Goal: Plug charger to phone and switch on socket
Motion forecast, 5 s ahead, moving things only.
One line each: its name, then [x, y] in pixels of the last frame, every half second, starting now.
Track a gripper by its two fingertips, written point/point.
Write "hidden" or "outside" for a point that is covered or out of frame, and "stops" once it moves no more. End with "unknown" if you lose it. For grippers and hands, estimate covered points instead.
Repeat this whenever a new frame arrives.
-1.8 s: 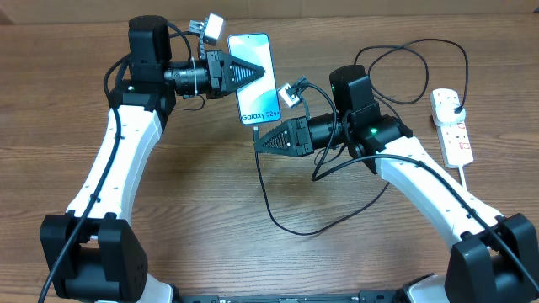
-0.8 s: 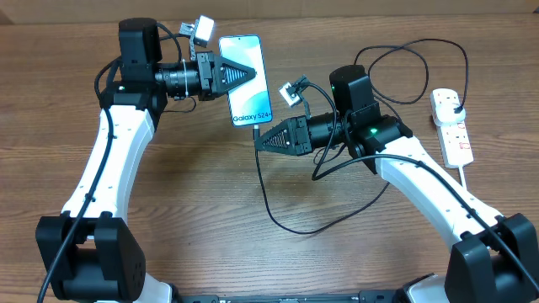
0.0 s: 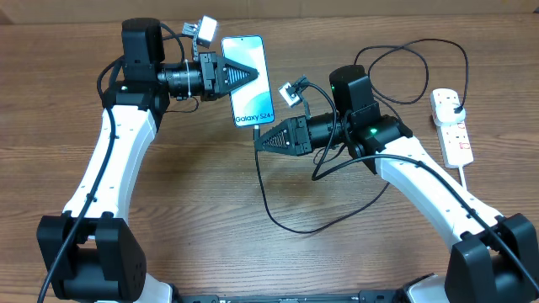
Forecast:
Galaxy S24+ phone: [248, 81] [248, 81] [248, 81] [248, 81] [246, 80] [216, 76] [161, 85] [152, 103] stops
black charger cable plug: [256, 133] [256, 133] [255, 133] [254, 133] [242, 133] [225, 133] [225, 133] [225, 133] [257, 142] [276, 148] [281, 154]
robot's left gripper: [255, 73]/[256, 73] [255, 73]/[256, 73] [255, 73]/[256, 73] [255, 73]/[256, 73] [255, 73]/[255, 73] [213, 68]/[214, 68] [164, 79]/[164, 79] [155, 95]/[155, 95] stops
robot's right gripper: [258, 146]/[258, 146] [258, 146]/[258, 146] [258, 145]/[258, 145] [257, 144]/[257, 144] [261, 140]/[261, 140] [277, 164]/[291, 164] [245, 128]/[270, 122] [225, 148]/[241, 141] [288, 167]/[288, 167] [313, 160]/[319, 158] [272, 171]/[288, 164]

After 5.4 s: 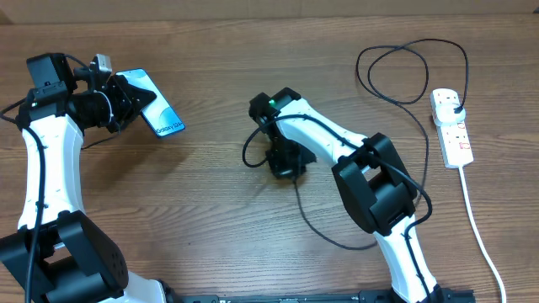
Galaxy S24+ phone: [151, 103] [150, 103] [150, 103] [154, 98] [174, 76] [194, 53] [210, 49] [226, 50] stops
black charger cable plug: [290, 165] [299, 161] [300, 158] [295, 154] [273, 143] [250, 133] [244, 123] [242, 115] [241, 111] stops
robot's left gripper: [153, 96]/[153, 96] [153, 96]/[153, 96] [153, 96]/[153, 96] [153, 96]/[153, 96] [160, 76]/[160, 76] [197, 46]/[197, 46] [220, 36]/[220, 36] [237, 43]/[237, 43] stops
robot's right gripper: [297, 179]/[297, 179] [300, 171]/[317, 166] [302, 161]/[308, 160] [301, 159]/[305, 158] [289, 151]/[289, 151] [252, 144]/[252, 144] [244, 132]/[244, 132] [243, 128]/[243, 128] [243, 124]/[243, 124] stops

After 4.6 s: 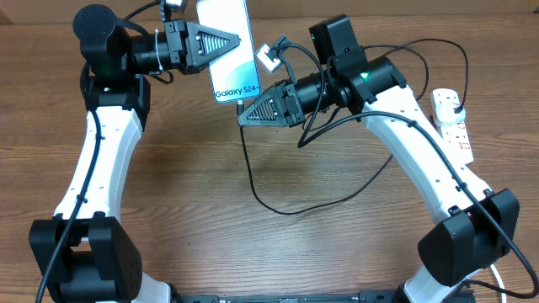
Galaxy S24+ phone: [228, 49] [227, 51] [227, 51] [227, 50] [222, 51] [219, 63] [216, 75] [216, 75] [215, 75] [215, 75] [220, 66]
black charger cable plug: [240, 108] [238, 109] [239, 109] [248, 112] [277, 133] [307, 158] [337, 183] [336, 187] [338, 191] [334, 188] [309, 172]
robot's left gripper: [238, 42]/[238, 42] [237, 44]/[237, 43] [237, 43]/[237, 43] [239, 43]/[239, 43] [227, 42]/[226, 42] [224, 59]/[224, 59] [222, 67]/[222, 67] [221, 67]/[221, 67] [221, 66]/[221, 66] [221, 66]/[221, 66] [222, 60]/[222, 60]
robot's right gripper: [242, 120]/[242, 120] [241, 121]/[241, 121] [243, 119]/[243, 119] [246, 118]/[246, 118] [286, 143]/[286, 143] [332, 164]/[332, 164] [333, 183]/[344, 182] [337, 192]/[347, 192] [337, 196]/[341, 196] [334, 193]/[337, 193] [333, 192]/[333, 192]

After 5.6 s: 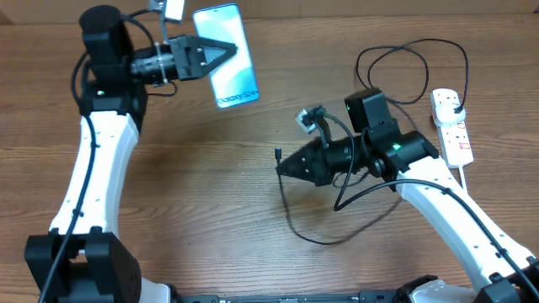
Galaxy S24+ phone: [226, 56] [251, 57] [257, 65] [258, 66] [259, 66] [259, 68] [259, 70] [259, 70] [259, 70] [259, 70] [220, 63]
black charger cable plug: [278, 154] [269, 138] [265, 131] [264, 130] [264, 130] [264, 130] [264, 131] [264, 131] [264, 130] [243, 130] [213, 130]
robot's left gripper: [239, 49]/[239, 49] [266, 50]/[266, 50] [266, 60]/[266, 60] [268, 60]/[268, 60] [267, 58]/[267, 57] [268, 61]/[268, 60] [268, 63]/[268, 63] [268, 62]/[268, 62] [268, 62]/[268, 62] [268, 64]/[268, 64] [246, 54]/[246, 54]
robot's right gripper: [278, 169]/[278, 169] [267, 154]/[267, 154] [266, 149]/[266, 149] [266, 149]/[266, 149] [266, 149]/[266, 149] [266, 149]/[266, 149] [266, 148]/[266, 148] [266, 147]/[266, 147] [265, 146]/[265, 146] [265, 142]/[265, 142] [270, 156]/[270, 157]

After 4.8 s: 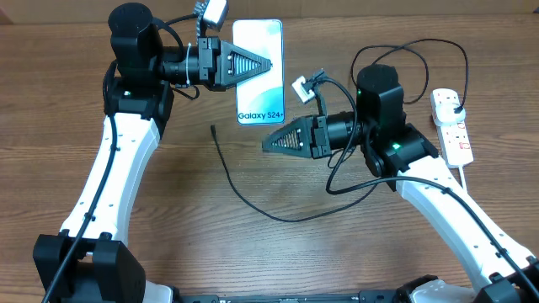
Galaxy S24+ phone: [259, 72] [163, 49] [145, 93] [120, 113] [119, 114] [119, 114] [120, 113] [130, 110] [140, 105] [146, 101] [151, 97]
black charger cable plug: [213, 130] [213, 130] [213, 130] [213, 130] [286, 162] [310, 163] [318, 158] [321, 149] [323, 143] [321, 140] [319, 139]
robot's left gripper: [267, 65]/[267, 64] [169, 40]/[169, 40] [148, 89]/[148, 89] [120, 109]/[121, 108] [118, 110]/[119, 109] [119, 110]/[119, 110] [120, 109]/[121, 109] [135, 104]/[135, 103] [142, 100]/[143, 100] [150, 94]/[150, 93] [156, 88]/[156, 88]
robot's right gripper: [265, 146]/[265, 146] [265, 158]/[278, 159] [225, 130]/[244, 123] [218, 164]/[230, 156] [297, 175]/[297, 175] [315, 171]/[315, 171] [317, 176]/[332, 170] [324, 148]/[337, 146] [314, 150]/[326, 148] [319, 144]/[329, 142] [321, 142]/[322, 142]

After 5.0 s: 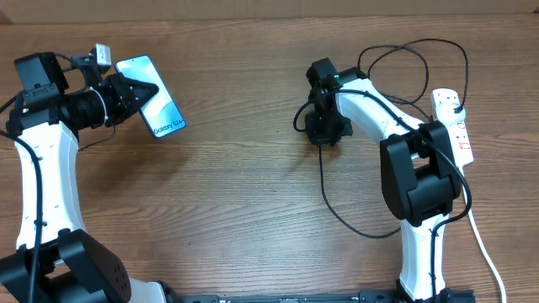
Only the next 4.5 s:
Galaxy S24+ phone: [151, 97] [158, 82] [200, 62] [192, 52] [150, 77] stops
black charger cable plug: [319, 139] [310, 137] [261, 146] [258, 149] [258, 149] [258, 151] [324, 169] [335, 156] [339, 148] [341, 142]
robot's left gripper: [156, 88]/[156, 88] [166, 73]/[166, 73] [211, 53]/[211, 53] [191, 44]/[191, 43] [154, 68]/[154, 67] [152, 69]/[152, 69] stops
robot's right gripper: [321, 142]/[322, 142] [312, 145]/[312, 145] [284, 149]/[284, 149] [278, 146]/[280, 145] [257, 172]/[276, 161] [279, 193]/[290, 186] [329, 182]/[336, 180] [329, 162]/[347, 161] [344, 144]/[355, 145] [342, 140]/[350, 141]

